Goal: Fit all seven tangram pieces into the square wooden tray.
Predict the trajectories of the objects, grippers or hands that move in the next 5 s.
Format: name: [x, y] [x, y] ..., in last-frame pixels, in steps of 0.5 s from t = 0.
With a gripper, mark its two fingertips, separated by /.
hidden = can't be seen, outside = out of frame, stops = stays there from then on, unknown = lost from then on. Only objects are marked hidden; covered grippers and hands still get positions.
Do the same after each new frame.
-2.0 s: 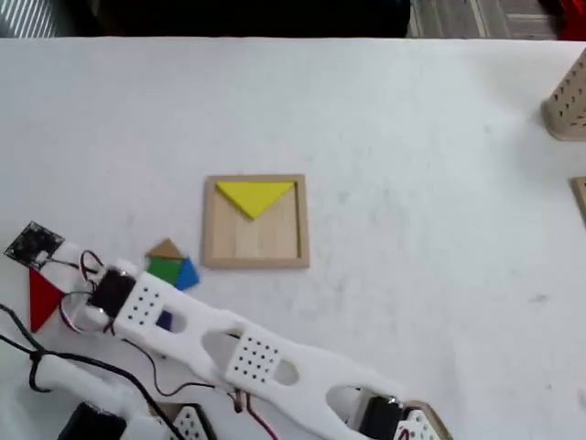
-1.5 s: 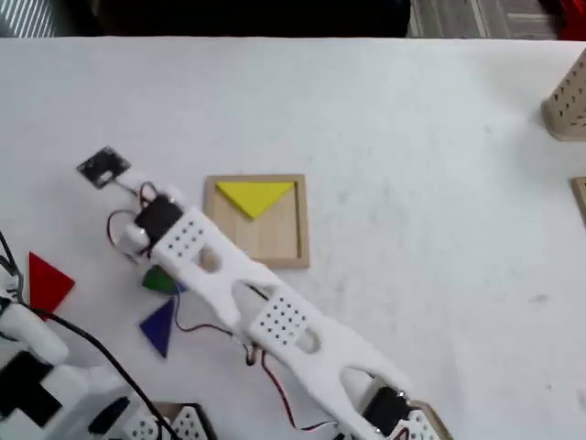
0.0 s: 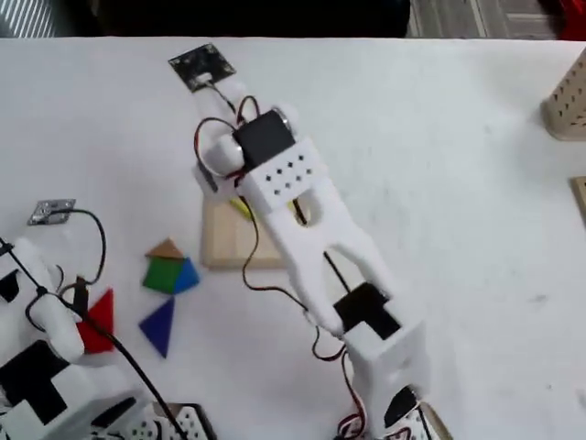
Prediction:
large red triangle: [96, 330] [94, 334] [90, 338] [78, 340] [84, 341] [112, 353] [126, 356] [134, 356] [142, 356] stops
purple triangle: [160, 327] [160, 327] [160, 327] [160, 327] [160, 327] [160, 327] [161, 326] [162, 324] [164, 323] [168, 322] [172, 321]
right gripper: [229, 190]/[247, 180] [173, 256]/[185, 238] [122, 313]/[129, 287] [89, 327]/[95, 302] [84, 345]/[94, 322] [94, 348]/[100, 329] [103, 345]/[108, 326] [111, 340]/[116, 322] [119, 335]/[125, 317] [118, 338]/[124, 319] [115, 341]/[121, 321]

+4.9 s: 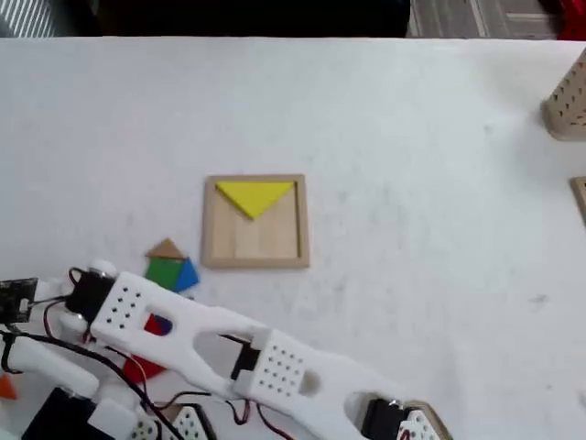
large red triangle: [143, 352] [139, 352] [135, 353] [131, 353] [150, 360] [154, 361] [152, 364] [152, 357] [162, 324] [168, 313] [168, 312]
purple triangle: [172, 321] hidden hidden hidden hidden [180, 333] [189, 329] [191, 327] [199, 324] [208, 321] [209, 320]
small blue triangle: [187, 276] [187, 276] [187, 276] [187, 276] [187, 276] hidden [187, 276] [187, 276] hidden hidden [201, 277]
green square: [163, 274] [163, 274] [163, 274] [163, 274] [163, 274] hidden [163, 274] [163, 274] hidden [164, 262] [164, 262]
small tan triangle: [166, 250] [166, 250] [166, 250] [166, 250] [166, 250] hidden [166, 250] [166, 250] hidden [161, 238] [161, 238]
right gripper: [115, 341]/[121, 321] [112, 342]/[120, 323] [109, 343]/[120, 325] [106, 345]/[119, 326] [123, 345]/[137, 328] [150, 326]/[173, 299] [148, 357]/[175, 329] [143, 358]/[168, 327] [172, 315]/[196, 286] [168, 334]/[187, 290] [162, 347]/[176, 257]

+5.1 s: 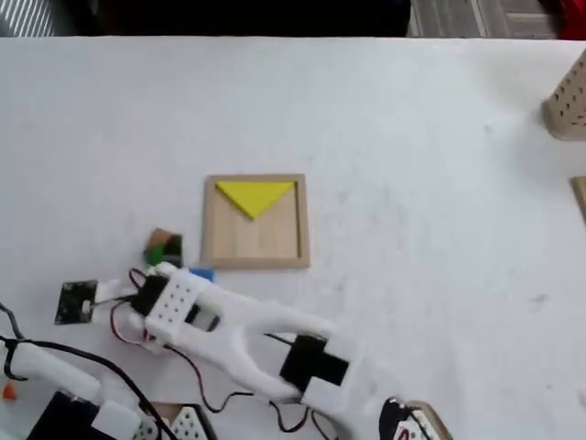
large red triangle: [168, 312] [168, 303] [180, 307] [211, 308] [236, 311] [242, 315] [242, 316] [244, 316] [248, 314] [285, 311] [296, 311]
purple triangle: [209, 320] [208, 320] hidden [247, 330] [265, 332] [278, 335] [278, 337] [279, 339] [281, 339] [324, 338] [342, 337]
small blue triangle: [201, 277] [201, 277] [207, 276] [244, 279] [272, 279] hidden [281, 279] hidden hidden [333, 280] hidden
left gripper: outside outside outside outside outside [66, 291]/[55, 298] [79, 293]/[68, 298] [89, 295]/[78, 300] stops
right gripper: [161, 348]/[174, 247] [152, 348]/[165, 280] [157, 350]/[169, 295] [164, 339]/[183, 295] [178, 341]/[203, 297] [216, 342]/[233, 296] [238, 341]/[251, 296] [250, 337]/[258, 297] [252, 337]/[260, 296] [257, 339]/[270, 298] [286, 338]/[302, 297]

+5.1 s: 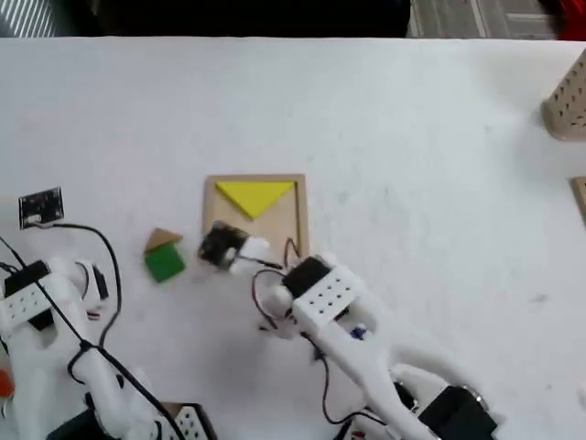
large red triangle: [297, 311] [295, 312] [295, 315] [308, 322] [320, 330] [330, 339] [333, 358] [336, 377] [336, 387] [330, 385] [306, 368]
purple triangle: [343, 337] [339, 339] [337, 341] [344, 343] [351, 346] [359, 349] [369, 353] [380, 358] hidden hidden hidden
right gripper: [293, 337]/[309, 297] [287, 324]/[313, 296] [284, 316]/[318, 297] [296, 326]/[328, 305] [308, 336]/[338, 314] [318, 345]/[347, 322] [324, 348]/[352, 329] [329, 352]/[357, 336] [338, 363]/[360, 343] [343, 374]/[358, 347] [328, 363]/[342, 337]

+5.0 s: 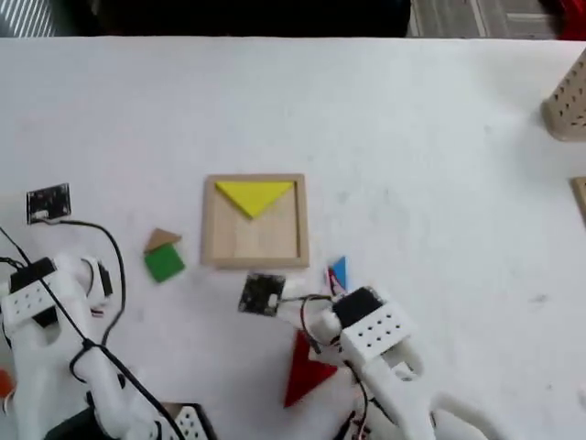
large red triangle: [306, 368] [306, 368] [330, 339] [353, 314] [357, 310] [357, 310] [357, 310] [362, 313] [363, 313] [365, 309] [351, 269]
small blue triangle: [338, 275] [338, 275] [341, 271] [344, 266] [345, 265] [345, 265] [345, 265] hidden hidden hidden hidden
right gripper: [328, 363]/[342, 337] [311, 385]/[316, 353] [329, 357]/[337, 326] [376, 318]/[387, 296] [385, 308]/[402, 292] [367, 310]/[391, 298] [360, 319]/[388, 307] [348, 323]/[379, 308] [351, 317]/[372, 308] [355, 313]/[372, 307] [341, 273]/[357, 268]

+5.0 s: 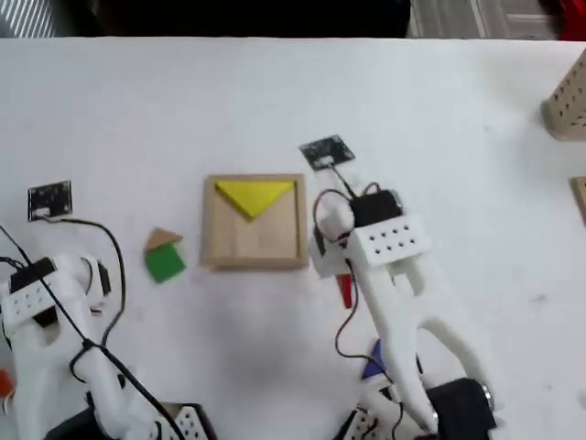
large red triangle: [351, 269] [255, 228] [229, 218] [230, 217] [230, 217] hidden hidden hidden [225, 212] stops
left gripper: [93, 294]/[82, 300] [93, 294]/[82, 300] [93, 294]/[82, 300] [93, 294]/[82, 300] [126, 278]/[114, 280] [222, 239]/[211, 237] [245, 231]/[233, 228] [197, 231]/[186, 230] [137, 231]/[125, 233] [33, 290]/[23, 297] outside
right gripper: [341, 273]/[357, 268] [245, 233]/[262, 230] [218, 220]/[236, 217] [232, 192]/[251, 188] [297, 196]/[315, 191] [384, 248]/[400, 249] [410, 263]/[426, 265] [412, 264]/[428, 267] [411, 265]/[428, 268] [409, 265]/[425, 268] [403, 267]/[419, 269]

